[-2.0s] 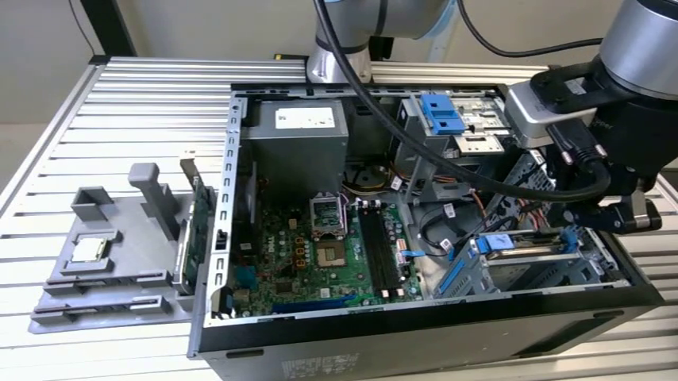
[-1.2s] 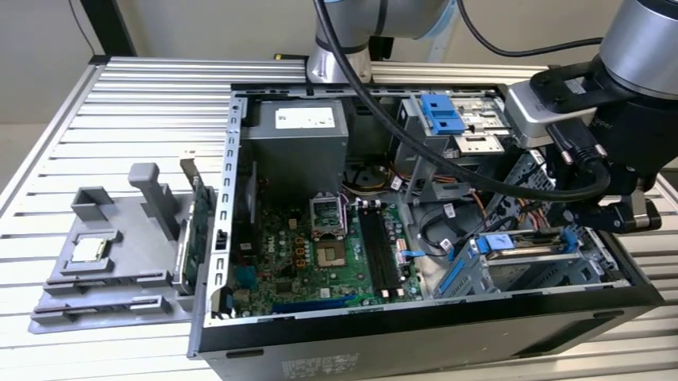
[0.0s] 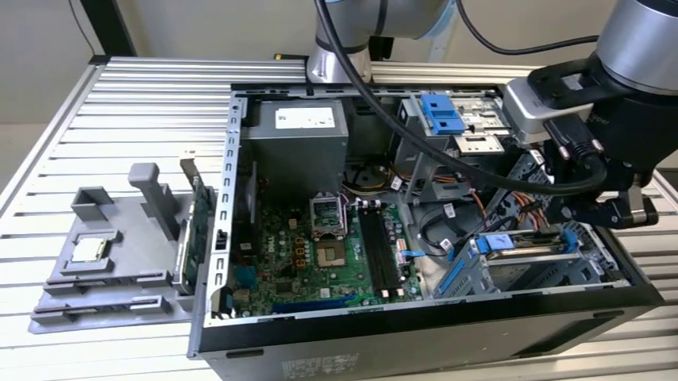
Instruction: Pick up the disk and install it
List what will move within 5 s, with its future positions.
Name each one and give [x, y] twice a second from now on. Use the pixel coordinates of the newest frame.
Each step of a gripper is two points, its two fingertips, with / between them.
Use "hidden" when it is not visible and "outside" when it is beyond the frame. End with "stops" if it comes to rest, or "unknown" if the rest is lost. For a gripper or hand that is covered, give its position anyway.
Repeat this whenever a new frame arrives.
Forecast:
gripper: [560, 219]/[560, 219] [555, 211]/[555, 211] [556, 208]/[556, 208] [563, 205]/[563, 205] stops

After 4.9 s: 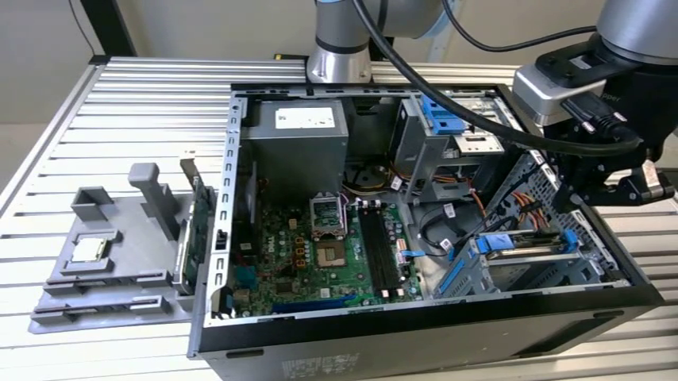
gripper: [566, 207]/[566, 207] [565, 205]/[565, 205] [563, 202]/[563, 202] [563, 201]/[563, 201] [569, 206]/[569, 206] [567, 202]/[567, 202] [566, 201]/[566, 201] [562, 194]/[562, 194] [547, 175]/[583, 204] [537, 162]/[597, 211] [534, 158]/[593, 204]

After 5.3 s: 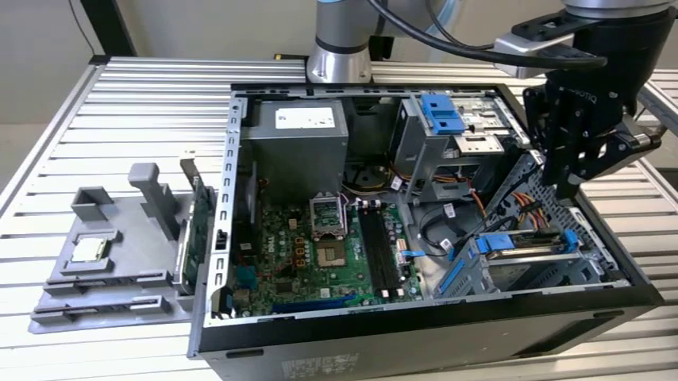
gripper: [534, 158]/[594, 204] [536, 164]/[599, 207] [534, 164]/[598, 207] [534, 164]/[597, 207] [533, 163]/[596, 205] [533, 162]/[596, 205] [533, 162]/[596, 205] [536, 164]/[601, 204] stops

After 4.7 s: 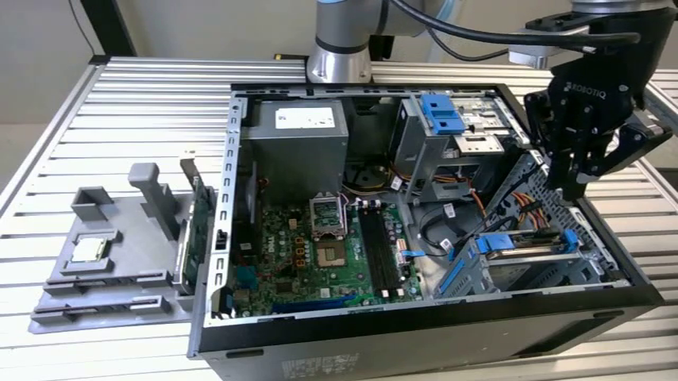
gripper: [537, 164]/[606, 202] [536, 166]/[607, 202] [535, 166]/[609, 201] [527, 166]/[601, 201] [523, 163]/[595, 197] [523, 163]/[597, 195] [524, 163]/[600, 194] stops

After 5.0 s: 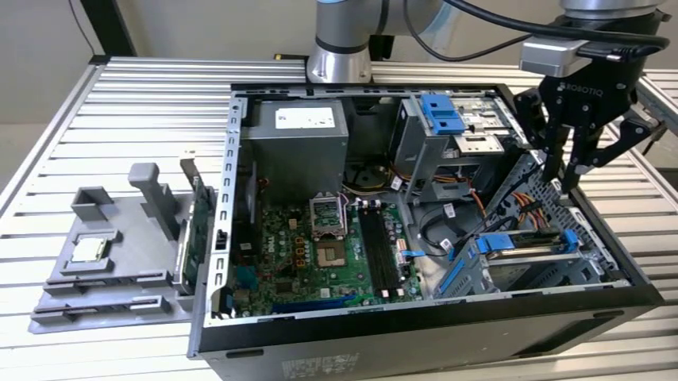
gripper: [528, 159]/[604, 189] [528, 159]/[604, 189] [561, 182]/[561, 182] stops

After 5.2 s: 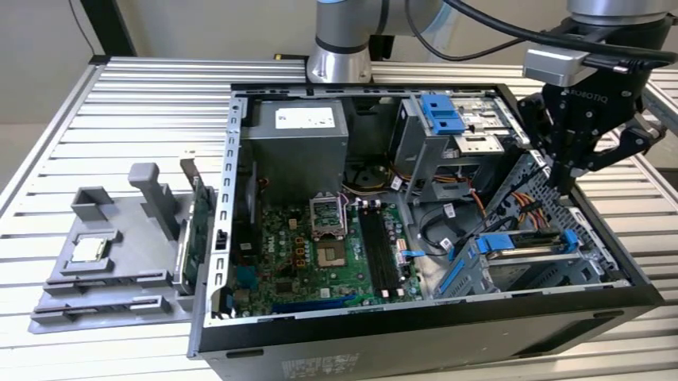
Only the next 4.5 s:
gripper: [561, 186]/[561, 186] [558, 185]/[558, 185] [552, 181]/[552, 181] [553, 175]/[553, 175] [558, 173]/[558, 173] [559, 175]/[559, 175] [560, 176]/[560, 176] [562, 179]/[562, 179] [562, 179]/[562, 179] [569, 186]/[569, 186]

